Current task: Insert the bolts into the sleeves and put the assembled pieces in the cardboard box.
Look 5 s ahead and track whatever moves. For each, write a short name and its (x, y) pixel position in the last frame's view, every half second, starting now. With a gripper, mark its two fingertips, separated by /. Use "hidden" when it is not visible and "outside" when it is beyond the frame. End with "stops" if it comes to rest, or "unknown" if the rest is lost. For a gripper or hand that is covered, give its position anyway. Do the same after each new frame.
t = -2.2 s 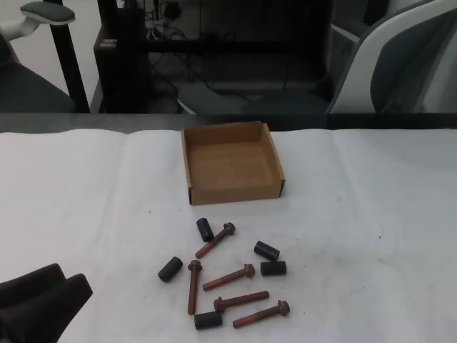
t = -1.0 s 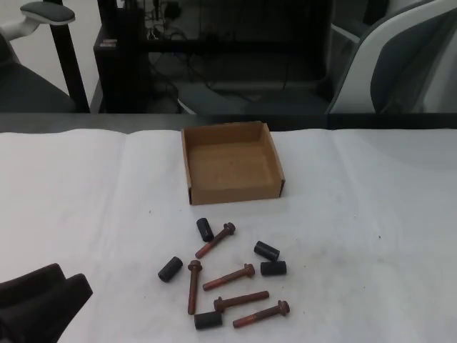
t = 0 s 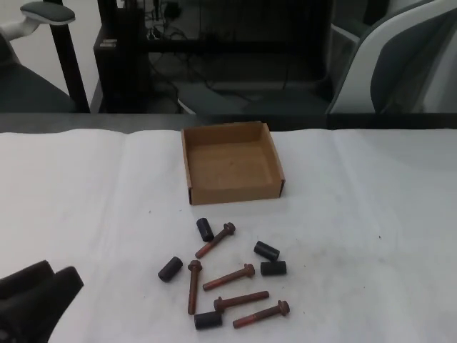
rusty flange bolt: (262, 315) (262, 315) (262, 315) hidden (262, 315) (262, 315) (262, 315) (262, 315) (262, 315) (265, 319) (269, 322)
robot's left gripper: (45, 273)/(72, 282) (52, 302)/(79, 307) (59, 295)/(84, 302) (48, 269)/(74, 276) (47, 261)/(72, 268) (48, 261)/(73, 269) (48, 261)/(73, 269) (48, 261)/(73, 269) (47, 260)/(72, 268) (43, 257)/(68, 264) (43, 257)/(68, 263)
robot's right gripper: outside outside (362, 308)/(379, 321) (233, 309)/(252, 323) (214, 311)/(240, 332) (224, 297)/(250, 322) (253, 298)/(279, 323) (259, 299)/(285, 324) (258, 304)/(283, 329) (257, 301)/(282, 325) (263, 306)/(288, 330)

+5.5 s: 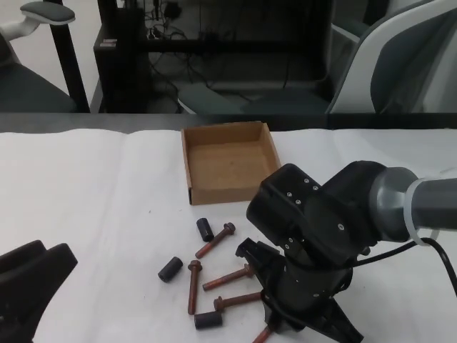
rusty flange bolt: (272, 326) (272, 317) (295, 295) (324, 298) (313, 287) (311, 288) (311, 288) (311, 288) (311, 288) (307, 253) (303, 209)
black cylindrical sleeve: (170, 269) (170, 269) (170, 269) (170, 269) (170, 269) (170, 269) (170, 269) (170, 270) (169, 268) (180, 260) (194, 251)
robot's left gripper: (38, 255)/(64, 260) (40, 262)/(67, 267) (57, 292)/(86, 304) (109, 258)/(139, 266) (154, 260)/(183, 270) (160, 267)/(184, 281) (167, 256)/(190, 272) (161, 253)/(185, 268) (172, 264)/(183, 272) (173, 267)/(184, 274) (194, 243)/(205, 252)
robot's right gripper: (276, 321)/(283, 327) (273, 310)/(281, 315) (293, 278)/(302, 282) (320, 281)/(329, 282) (307, 270)/(315, 271) (305, 271)/(312, 273) (304, 272)/(312, 273) (304, 272)/(312, 273) (304, 272)/(312, 273) (313, 243)/(320, 245) (302, 194)/(308, 197)

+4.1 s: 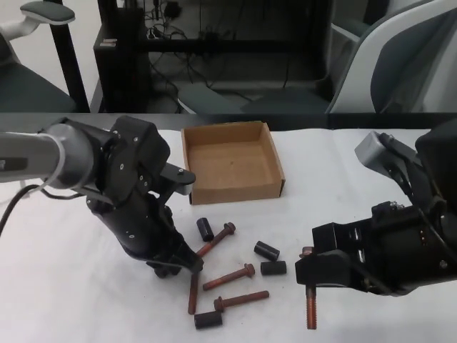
rusty flange bolt: (311, 288) (307, 244) (296, 196) (258, 158) (231, 153) (223, 156) (222, 158) (222, 160) (232, 154) (237, 153) (229, 159)
black cylindrical sleeve: (168, 267) (182, 258) (200, 239) (212, 213) (213, 213) (214, 214) (214, 215) (214, 218) (213, 223) (214, 221) (214, 218)
robot's left gripper: (172, 264)/(183, 271) (179, 258)/(191, 265) (202, 231)/(212, 239) (216, 201)/(225, 207) (218, 204)/(227, 210) (218, 204)/(227, 211) (218, 205)/(227, 211) (218, 205)/(227, 212) (218, 215)/(227, 222) (219, 209)/(228, 216) (219, 208)/(228, 215)
robot's right gripper: (304, 272)/(312, 273) (313, 229)/(320, 232) (297, 180)/(303, 183) (256, 143)/(261, 147) (228, 134)/(233, 138) (223, 140)/(228, 143) (222, 141)/(227, 144) (221, 145)/(227, 147) (234, 136)/(239, 139) (237, 137)/(242, 140) (225, 147)/(230, 150)

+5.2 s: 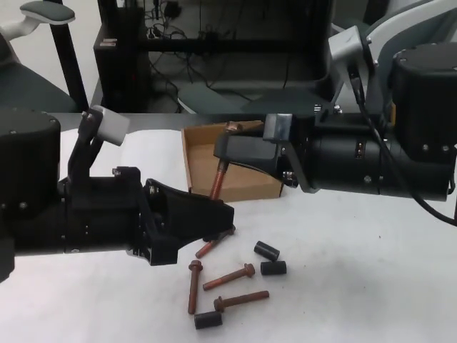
black cylindrical sleeve: (214, 219) (210, 216) (207, 213) (204, 210) (208, 220) (206, 219) (208, 209) (205, 217) (205, 213) (206, 205) (206, 207)
robot's left gripper: (219, 209)/(228, 216) (213, 204)/(223, 211) (208, 201)/(216, 208) (207, 202)/(216, 208) (213, 211)/(222, 217) (210, 212)/(220, 219) (213, 200)/(222, 207) (209, 212)/(218, 220) (207, 205)/(217, 213) (208, 197)/(218, 205) (207, 200)/(218, 207)

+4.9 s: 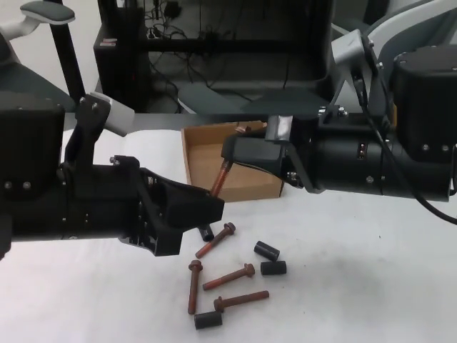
rusty flange bolt: (228, 162) (229, 163) (226, 169) (222, 174) (219, 178) (214, 174) (212, 160) (207, 146) (202, 144) (195, 153) (216, 131)
black cylindrical sleeve: (206, 207) (206, 208) (213, 202) (212, 200) (211, 197) (210, 189) (210, 172) (208, 147) (204, 138) (196, 146) (219, 125)
robot's left gripper: (207, 200)/(218, 207) (207, 200)/(218, 207) (212, 191)/(222, 199) (213, 186)/(223, 193) (214, 185)/(224, 192) (212, 181)/(223, 188) (214, 162)/(225, 170) (212, 128)/(224, 136) (206, 114)/(218, 122) (197, 137)/(210, 146) (226, 113)/(239, 118)
robot's right gripper: (229, 149)/(234, 151) (229, 150)/(235, 153) (229, 154)/(234, 157) (225, 156)/(230, 158) (212, 175)/(218, 177) (184, 157)/(220, 171) (181, 135)/(219, 149) (186, 136)/(230, 136) (197, 139)/(242, 140) (263, 170)/(306, 170) (346, 322)/(392, 304)

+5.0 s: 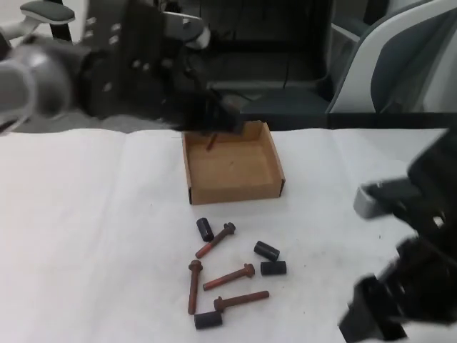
rusty flange bolt: (216, 131) (227, 146) (228, 169) stops
black cylindrical sleeve: (219, 125) (230, 141) (231, 164) stops
robot's left gripper: (226, 113)/(239, 118) (235, 130)/(246, 134) (228, 149)/(245, 155) (221, 136)/(249, 143) (197, 136)/(228, 145) (132, 215)/(168, 228) (104, 241)/(140, 258) (104, 241)/(140, 258) (104, 241)/(140, 258) (104, 237)/(140, 254) (108, 214)/(144, 232)
robot's right gripper: (346, 322)/(392, 304) (400, 340)/(430, 331) (405, 335)/(433, 327) (404, 333)/(432, 325) (404, 332)/(431, 324) (403, 332)/(431, 323) (382, 321)/(408, 313) (347, 327)/(371, 312) (304, 293)/(312, 263) (301, 292)/(296, 262) (288, 288)/(282, 257)

